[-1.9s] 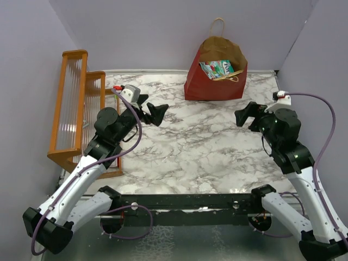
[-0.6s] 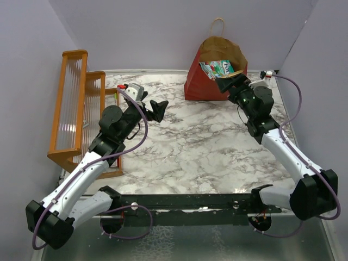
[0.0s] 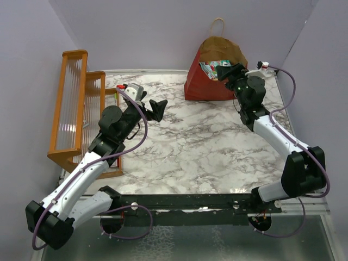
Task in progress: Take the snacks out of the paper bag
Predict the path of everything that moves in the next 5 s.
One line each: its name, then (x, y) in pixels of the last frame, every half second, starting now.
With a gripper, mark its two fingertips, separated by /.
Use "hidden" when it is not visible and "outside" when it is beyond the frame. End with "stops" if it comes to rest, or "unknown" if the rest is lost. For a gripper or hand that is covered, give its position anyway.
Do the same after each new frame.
red paper bag: (216, 71) (216, 71) (214, 76) (214, 100) (214, 123) (214, 128) (214, 128) (214, 128) (172, 120) (146, 119) (142, 129)
teal candy bag: (217, 70) (217, 70) (219, 78) (217, 99) (216, 121) (215, 125) (215, 125) (215, 125) (172, 115) (147, 111) (145, 118)
small yellow candy packet: hidden hidden hidden hidden (210, 114) (210, 114) (210, 114) (210, 114) (165, 100) hidden hidden
large gold snack pouch: hidden hidden (222, 87) (228, 107) (233, 128) (234, 132) (234, 132) (234, 132) (190, 125) (161, 115) (160, 119)
dark red snack packet: hidden hidden hidden hidden (241, 137) (241, 137) (241, 137) (241, 137) (199, 127) (171, 116) (169, 122)
robot's left gripper: (147, 91)/(166, 100) (147, 91)/(167, 100) (148, 92)/(167, 100) (153, 98)/(171, 104) (164, 101)/(178, 100) (187, 84)/(198, 83) (199, 85)/(202, 84) (199, 81)/(199, 81) (155, 73)/(155, 73) (142, 83)/(142, 83) (143, 94)/(144, 94)
robot's right gripper: (218, 67)/(228, 74) (220, 71)/(221, 73) (209, 94)/(210, 94) (227, 129)/(228, 129) (243, 135)/(245, 135) (246, 136)/(248, 136) (246, 136)/(248, 136) (244, 136)/(247, 136) (218, 134)/(221, 132) (210, 140)/(218, 136) (206, 140)/(214, 140)

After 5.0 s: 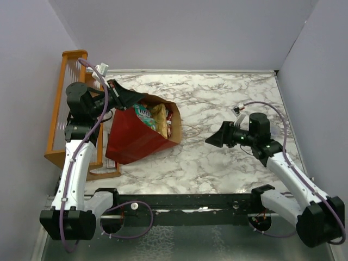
red paper bag: (142, 129) (144, 132) (148, 134) (154, 137) (156, 140) stops
teal candy bag: (145, 119) (147, 122) (150, 128) (155, 133) (159, 135) (160, 135) (160, 136) (161, 136) (162, 135) stops
small yellow candy packet: hidden hidden hidden (148, 114) (151, 116) hidden hidden (151, 120) stops
red and yellow fruit candy bag: hidden hidden hidden (149, 136) (154, 138) hidden hidden hidden hidden (156, 139) (156, 139)
large gold snack pouch: (160, 120) (162, 124) (166, 130) (172, 137) (175, 141) stops
dark red snack packet: (169, 122) (171, 127) (176, 132) (182, 137) (185, 141) (184, 144) (183, 147) stops
robot's left gripper: (143, 94)/(144, 94) (144, 103)/(144, 103) (144, 110)/(144, 110) (142, 107)/(142, 107) (142, 112)/(142, 112) (142, 111)/(142, 111) (142, 112)/(142, 112) (140, 114)/(140, 114) stops
robot's right gripper: (206, 140)/(214, 140) (197, 141)/(204, 145) (196, 141)/(196, 141) (202, 152)/(203, 152) (207, 137)/(215, 135) (170, 144)/(179, 136) (146, 141)/(158, 129) (150, 132)/(160, 125) (159, 131)/(169, 126) (167, 133)/(171, 131) (160, 134)/(171, 131)

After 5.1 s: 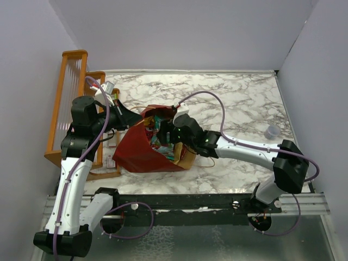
teal candy bag: (163, 137) (164, 137) (169, 135) (190, 124) (224, 115) (237, 105) (233, 101) stops
red and yellow fruit candy bag: (156, 139) (156, 139) (156, 139) (156, 139) (156, 140) (156, 142) (155, 143) (155, 144) (154, 145) (154, 146) (154, 148)
large gold snack pouch: (176, 143) (176, 143) (175, 142) (173, 141) (174, 142) (174, 143) (174, 144) (173, 145) (173, 146) (172, 148) (171, 149)
robot's left gripper: (141, 116)/(141, 116) (141, 115)/(141, 115) (141, 115)/(141, 115) (140, 115)/(141, 115) (143, 115)/(143, 115) (146, 120)/(146, 120) (145, 122)/(145, 122) (144, 123)/(144, 123) (144, 125)/(144, 125) (143, 128)/(143, 128) (144, 128)/(144, 128)
robot's right gripper: (157, 134)/(171, 131) (156, 132)/(160, 131) (163, 127)/(164, 126) (199, 115)/(200, 115) (234, 103)/(235, 103) (236, 94)/(238, 94) (209, 95)/(222, 95) (208, 132)/(218, 129) (181, 153)/(187, 144) (160, 141)/(166, 130) (147, 130)/(153, 121)

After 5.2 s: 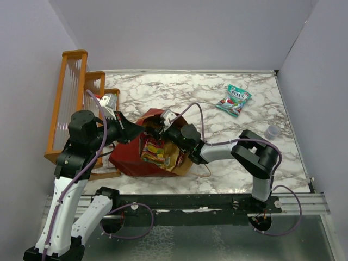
small yellow candy packet: (152, 127) (153, 129) (176, 132) (207, 124) (232, 114) (246, 110) hidden hidden (250, 108) stops
robot's left gripper: (144, 128)/(145, 128) (144, 128)/(144, 128) (144, 130)/(144, 130) (142, 130)/(142, 130) (142, 131)/(142, 131) (142, 132)/(142, 132) (141, 133)/(141, 133) (142, 138)/(142, 138) (143, 139)/(143, 139) (143, 137)/(144, 137) (144, 136)/(145, 136)
robot's right gripper: (146, 127)/(152, 120) (152, 125)/(152, 124) (178, 134)/(179, 134) (222, 115)/(223, 114) (234, 110)/(235, 110) (250, 106)/(251, 106) (247, 99)/(252, 103) (234, 105)/(244, 109) (197, 133)/(203, 126) (169, 158)/(172, 140) (155, 152)/(159, 132)

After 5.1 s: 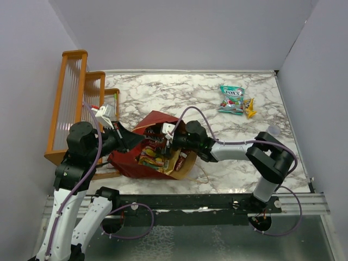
red paper bag: (154, 147) (154, 148) (154, 150) (157, 152) (160, 155) stops
red and yellow fruit candy bag: (152, 152) (152, 153) (152, 155) (158, 155) (163, 155) (165, 159) (165, 160) (164, 159) (165, 154) (173, 148) (187, 133)
red-orange candy bag: (155, 135) (155, 136) (156, 137) (158, 139) (161, 140) (161, 139) (162, 139) (161, 139) (162, 137) stops
large gold snack pouch: (170, 153) (170, 154) (170, 157) (169, 161) (169, 165) (166, 164) (166, 164) (165, 163) stops
dark red snack packet: (182, 157) (182, 158) (183, 161) (185, 164) (188, 167) (188, 167) (188, 167) (186, 166) (186, 165) stops
robot's right gripper: (154, 151)/(157, 131) (150, 150)/(153, 136) (156, 146)/(156, 144) (163, 148)/(164, 146) (168, 149)/(169, 147) (170, 144)/(173, 141) (169, 152)/(178, 141) (167, 149)/(170, 145) (171, 146)/(171, 145) (178, 142)/(179, 141) (194, 133)/(195, 132)

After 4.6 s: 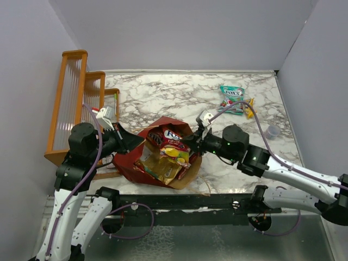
red and yellow fruit candy bag: (175, 146) (190, 129) (220, 112) (225, 114) (227, 120) stops
red-orange candy bag: (161, 137) (162, 136) (163, 136) (163, 135) (163, 135) (164, 135) (164, 135) (163, 136) (163, 139) (163, 139) (161, 147)
robot's right gripper: (181, 140)/(181, 139) (200, 128)/(200, 127) (230, 108)/(232, 108) (233, 113)/(234, 113) (234, 119)/(241, 123) (235, 112)/(251, 117) (193, 141)/(201, 123) (165, 160)/(165, 142) (160, 149)/(161, 136) (159, 143)/(159, 142) (166, 149)/(166, 148)

